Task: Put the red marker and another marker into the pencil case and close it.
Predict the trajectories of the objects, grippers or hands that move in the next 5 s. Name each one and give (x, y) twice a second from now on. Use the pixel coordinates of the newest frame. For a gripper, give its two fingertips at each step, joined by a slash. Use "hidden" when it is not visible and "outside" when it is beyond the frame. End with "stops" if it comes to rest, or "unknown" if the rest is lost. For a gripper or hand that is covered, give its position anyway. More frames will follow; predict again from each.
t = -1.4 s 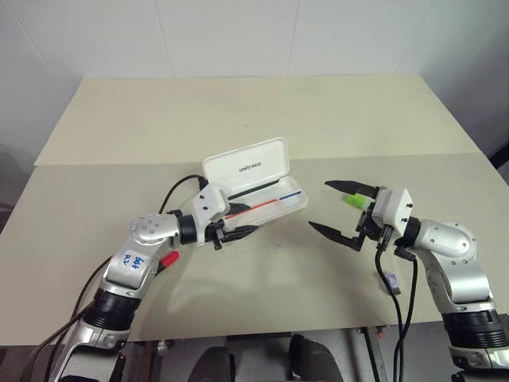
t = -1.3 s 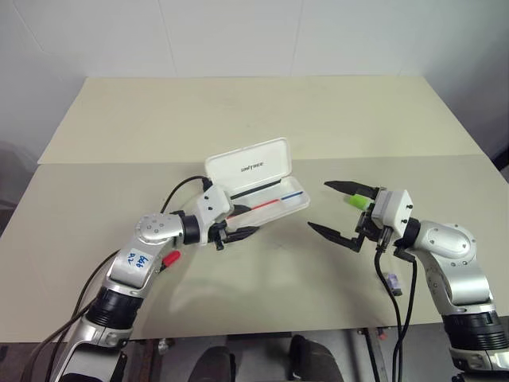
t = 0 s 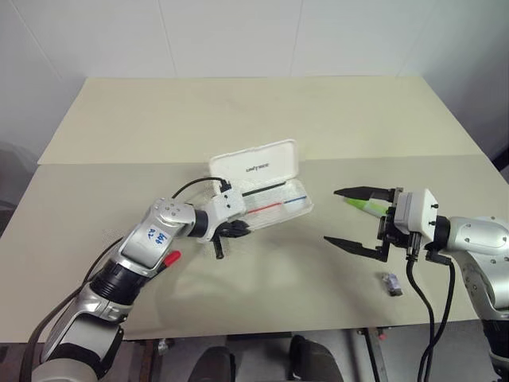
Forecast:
white pencil case: (261, 186) (267, 198) (278, 215) (281, 218) (278, 218) (277, 218) (277, 218) (277, 218) (275, 218) stops
red-capped black marker: (148, 275) (148, 275) (148, 275) hidden hidden (148, 275) (148, 275) (148, 274) (153, 266) (175, 250) (223, 232)
left gripper: (249, 225)/(251, 232) (251, 235)/(253, 242) (257, 251)/(258, 262) (266, 251)/(268, 274) (266, 246)/(268, 277) (206, 235)/(216, 264) (149, 244)/(166, 269) (139, 262)/(155, 281) (153, 259)/(164, 271) (176, 245)/(182, 253) (223, 226)/(227, 238)
right gripper: (333, 192)/(324, 236) (333, 188)/(323, 233) (333, 188)/(323, 233) (333, 190)/(323, 236) (325, 190)/(316, 235) (307, 193)/(303, 239) (294, 199)/(297, 246) (290, 210)/(299, 259) (289, 214)/(301, 264) (292, 214)/(302, 264) (303, 217)/(309, 265)

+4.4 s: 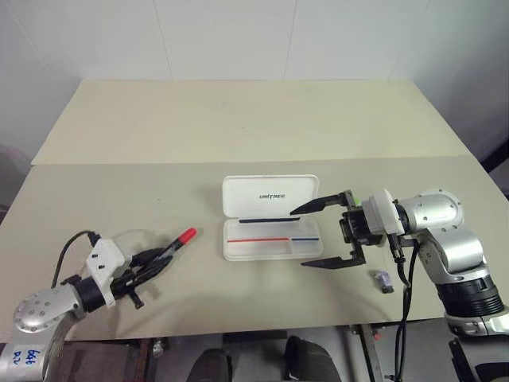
red-capped black marker: (165, 254) (217, 234) (248, 222) (271, 226) (270, 226) (269, 224) (267, 224) (265, 224) stops
green highlighter: (369, 208) (368, 207) (371, 208) (367, 206) (370, 207) (369, 207) (366, 206) (361, 206) (352, 205) (343, 193) (330, 208)
left gripper: (165, 249)/(173, 256) (217, 228)/(220, 240) (247, 216)/(251, 228) (272, 218)/(275, 235) (276, 212)/(281, 243) (259, 204)/(266, 243) (218, 197)/(226, 239) (205, 192)/(214, 235) (209, 194)/(218, 238) (216, 200)/(224, 244) (214, 208)/(221, 252)
right gripper: (290, 213)/(301, 264) (299, 216)/(306, 265) (321, 217)/(321, 264) (334, 227)/(329, 272) (334, 220)/(327, 265) (351, 206)/(341, 244) (374, 196)/(362, 223) (373, 202)/(362, 220) (367, 206)/(359, 217) (356, 193)/(350, 205) (344, 205)/(341, 222)

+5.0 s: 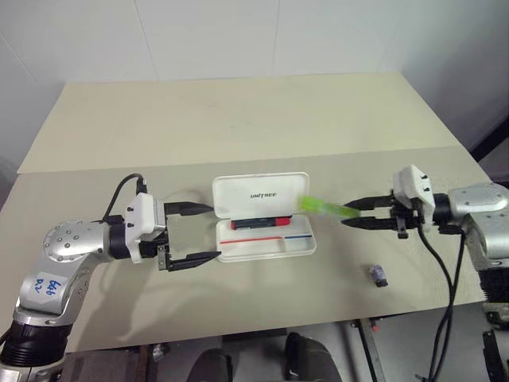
green highlighter: (330, 208) (266, 238) (251, 247) (251, 249) (251, 250) (253, 251) (256, 250) (256, 250) (254, 250) (250, 250) (246, 250)
left gripper: (214, 208)/(221, 252) (196, 228)/(204, 267) (195, 229)/(205, 269) (196, 228)/(207, 267) (198, 227)/(208, 267) (210, 228)/(220, 270) (236, 234)/(248, 276) (248, 239)/(260, 282) (250, 238)/(261, 282) (249, 236)/(259, 281) (248, 234)/(258, 280)
right gripper: (344, 205)/(341, 222) (280, 231)/(282, 248) (265, 237)/(267, 254) (264, 238)/(266, 255) (260, 225)/(266, 260) (267, 220)/(274, 262) (349, 216)/(336, 249) (405, 238)/(378, 259) (404, 259)/(377, 271) (391, 264)/(371, 270) (378, 268)/(365, 270)

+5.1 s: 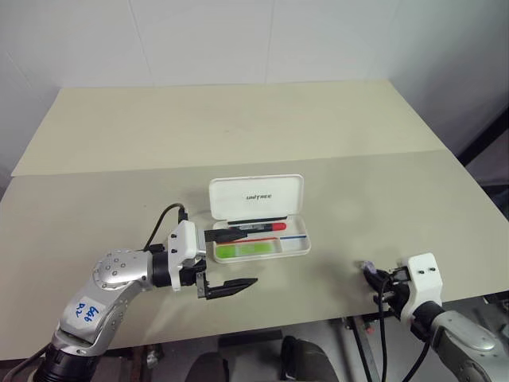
white pencil case: (259, 219) (265, 219) (267, 219) (265, 219) (265, 219) (265, 219) (265, 219) (265, 221) (266, 225) (267, 236) (269, 240)
small purple eraser: (371, 271) (344, 234) (312, 236) (300, 245) (301, 249) (300, 249) (300, 249) (300, 249) (300, 249) (300, 249) hidden
left gripper: (247, 234)/(258, 279) (237, 233)/(248, 275) (224, 230)/(237, 270) (218, 225)/(232, 265) (216, 221)/(229, 260) (213, 217)/(220, 244) (200, 200)/(203, 209) (204, 188)/(207, 190) (224, 185)/(227, 188) (249, 213)/(250, 215) (266, 236)/(268, 240)
right gripper: (375, 269)/(363, 270) (347, 230)/(339, 238) (314, 231)/(311, 242) (300, 228)/(302, 247) (301, 219)/(307, 252) (328, 211)/(326, 249) (346, 208)/(338, 245) (347, 207)/(337, 244) (346, 205)/(335, 242) (340, 201)/(330, 239) (337, 191)/(325, 229)

